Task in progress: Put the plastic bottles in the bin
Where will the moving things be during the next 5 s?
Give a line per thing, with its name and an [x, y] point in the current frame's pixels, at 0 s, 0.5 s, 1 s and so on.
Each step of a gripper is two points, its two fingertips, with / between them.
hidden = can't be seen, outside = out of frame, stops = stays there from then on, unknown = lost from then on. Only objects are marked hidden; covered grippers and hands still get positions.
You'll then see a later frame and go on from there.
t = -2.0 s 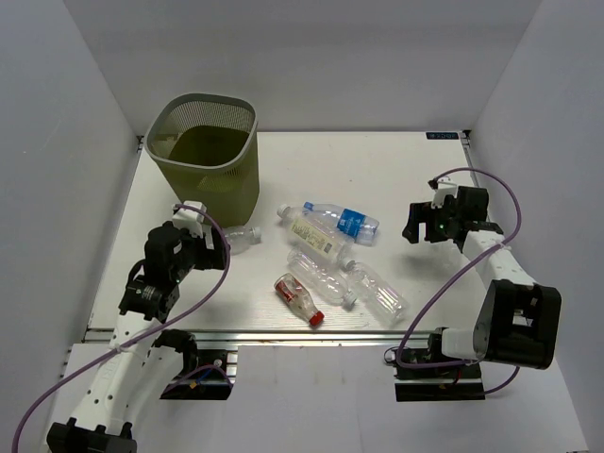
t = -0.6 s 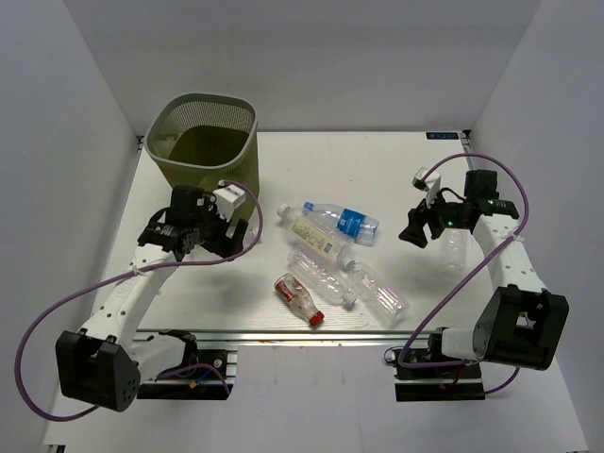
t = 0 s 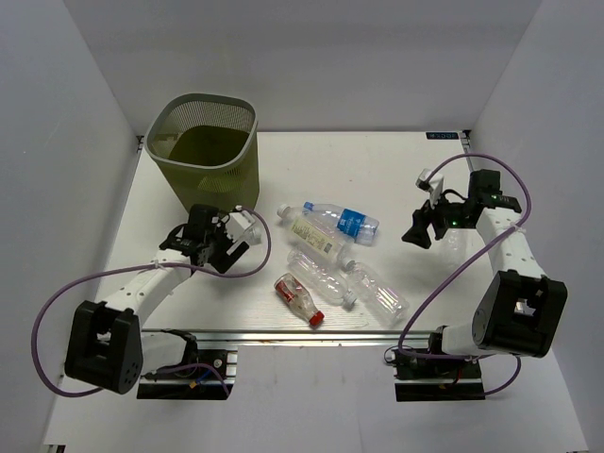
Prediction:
clear bottle with white cap: [228, 242] [228, 242] [242, 233] [247, 137] [221, 140] hidden hidden hidden hidden hidden hidden
clear bottle with blue-and-white cap: [454, 244] [454, 244] [454, 244] [454, 244] [454, 244] [454, 244] [454, 244] [437, 209] [392, 127] [276, 100] [208, 105]
robot's left gripper: [208, 237]/[228, 259] [209, 238]/[228, 258] [226, 241]/[239, 255] [232, 147]/[253, 159] [199, 122]/[234, 117] [199, 108]/[237, 110] [246, 203]/[275, 206] [256, 254]/[284, 252] [266, 276]/[295, 275] [264, 294]/[293, 293] [269, 301]/[298, 300]
robot's right gripper: [402, 238]/[414, 220] [402, 244]/[414, 227] [406, 241]/[419, 226] [421, 220]/[445, 212] [429, 223]/[457, 218] [434, 235]/[462, 234] [445, 241]/[473, 241] [440, 242]/[460, 241] [377, 144]/[387, 131] [266, 118]/[271, 100] [200, 122]/[209, 101]

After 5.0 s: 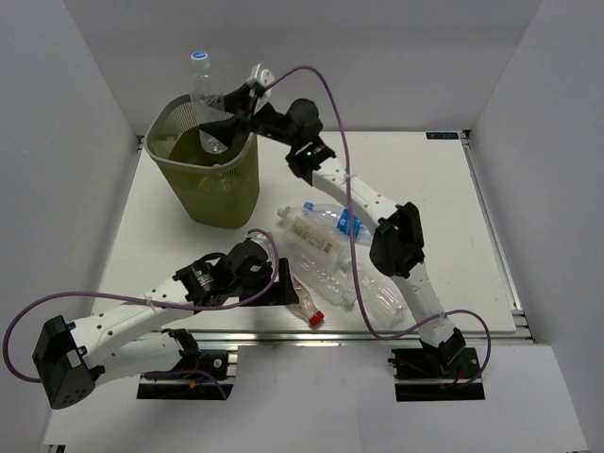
clear bottle with blue-and-white cap: [208, 104] [222, 146] [225, 164] [230, 161] stops
small bottle with red cap and label: [298, 299] [298, 299] [298, 299] [302, 295] [313, 277] [286, 187] [222, 153] [212, 159] hidden hidden hidden
clear ribbed bottle with blue-and-white cap: [377, 291] [377, 291] [377, 291] [377, 291] [377, 291] [377, 291] [377, 291] [377, 291] [380, 280] [369, 226] [293, 115]
robot's left gripper: [269, 301]/[298, 300] [277, 304]/[307, 298] [282, 306]/[311, 292] [282, 299]/[303, 290] [299, 278]/[317, 275] [259, 132]/[280, 124] [186, 118]/[208, 108] [196, 115]/[233, 108] [243, 211]/[273, 212] [263, 272]/[290, 272] [271, 290]/[298, 291]
robot's right gripper: [200, 122]/[209, 101] [222, 110]/[241, 85] [388, 129]/[399, 124] [381, 212]/[401, 195] [381, 251]/[389, 231] [375, 279]/[384, 259] [370, 284]/[382, 264] [364, 288]/[378, 271] [369, 290]/[382, 278] [355, 222]/[364, 206] [269, 117]/[280, 101]

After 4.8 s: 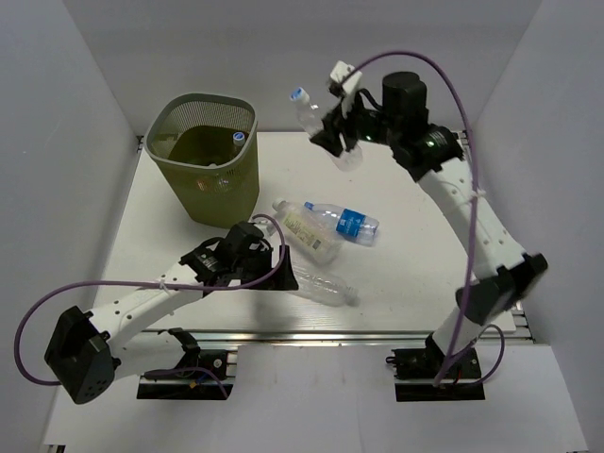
clear ribbed bottle with blue-and-white cap: [327, 130] [250, 106] [227, 139] hidden hidden hidden hidden hidden hidden hidden hidden
slim clear bottle with white cap: [318, 285] [319, 282] [319, 281] [319, 281] [319, 281] [310, 291] [290, 248] [255, 155] [199, 82] hidden hidden
robot's left gripper: [270, 285]/[297, 287] [268, 300]/[295, 299] [266, 307]/[295, 306] [292, 287]/[320, 276] [309, 281]/[332, 259] [300, 298]/[321, 278] [304, 287]/[321, 278] [300, 149]/[323, 144] [179, 94]/[201, 82] [160, 125]/[192, 112] [214, 140]/[249, 137]
robot's right gripper: [309, 138]/[320, 121] [216, 96]/[226, 76] [188, 128]/[205, 102] [303, 74]/[305, 73] [369, 196]/[378, 192] [374, 202]/[389, 195] [364, 216]/[384, 204] [361, 207]/[374, 196] [353, 215]/[367, 199] [352, 222]/[367, 206] [346, 232]/[360, 215]

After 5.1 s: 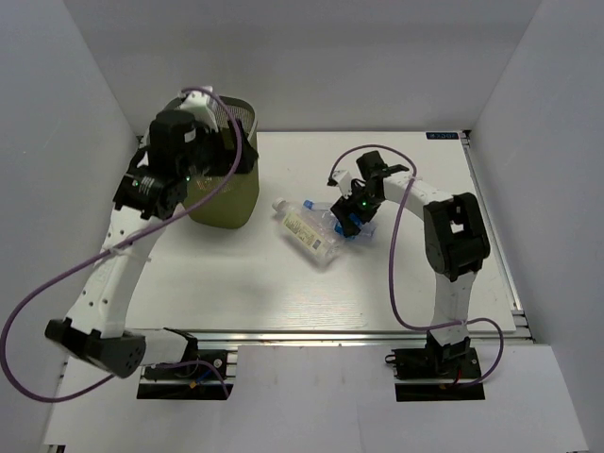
bottle with blue label and cap: [342, 221] [338, 193] [281, 69] [210, 101] [183, 151] [180, 158] stops
robot's left gripper: [221, 154]/[255, 153] [246, 238]/[273, 238] [258, 272]/[283, 270] [256, 273]/[282, 267] [278, 255]/[304, 244] [294, 247]/[321, 232] [298, 254]/[324, 238] [301, 250]/[326, 233] [300, 247]/[323, 228] [308, 239]/[329, 221] [305, 241]/[330, 228]
robot's right gripper: [346, 235]/[359, 218] [348, 213]/[354, 206] [276, 84]/[283, 69] [202, 124]/[215, 101] [237, 87]/[255, 67] [375, 153]/[388, 148] [386, 177]/[398, 172] [385, 189]/[397, 184] [387, 196]/[399, 191] [388, 202]/[401, 197] [388, 206]/[401, 202]

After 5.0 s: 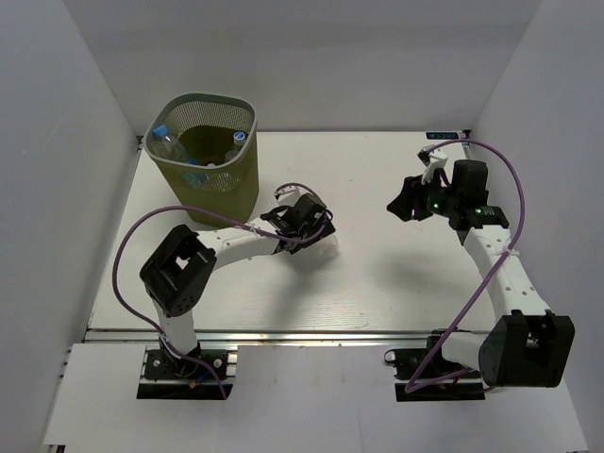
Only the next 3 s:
bottle with pale yellow label: [313, 226] [319, 215] [321, 114] [204, 91] hidden hidden hidden
robot's left gripper: [304, 243]/[329, 230] [305, 232]/[334, 228] [299, 133]/[335, 127] [177, 119]/[213, 95] [184, 129]/[215, 112] [179, 124]/[212, 106] [281, 137]/[310, 147]
robot's right gripper: [388, 206]/[400, 202] [386, 212]/[399, 208] [386, 216]/[398, 212] [386, 220]/[398, 216] [381, 226]/[404, 217] [381, 228]/[403, 218] [387, 231]/[412, 222]

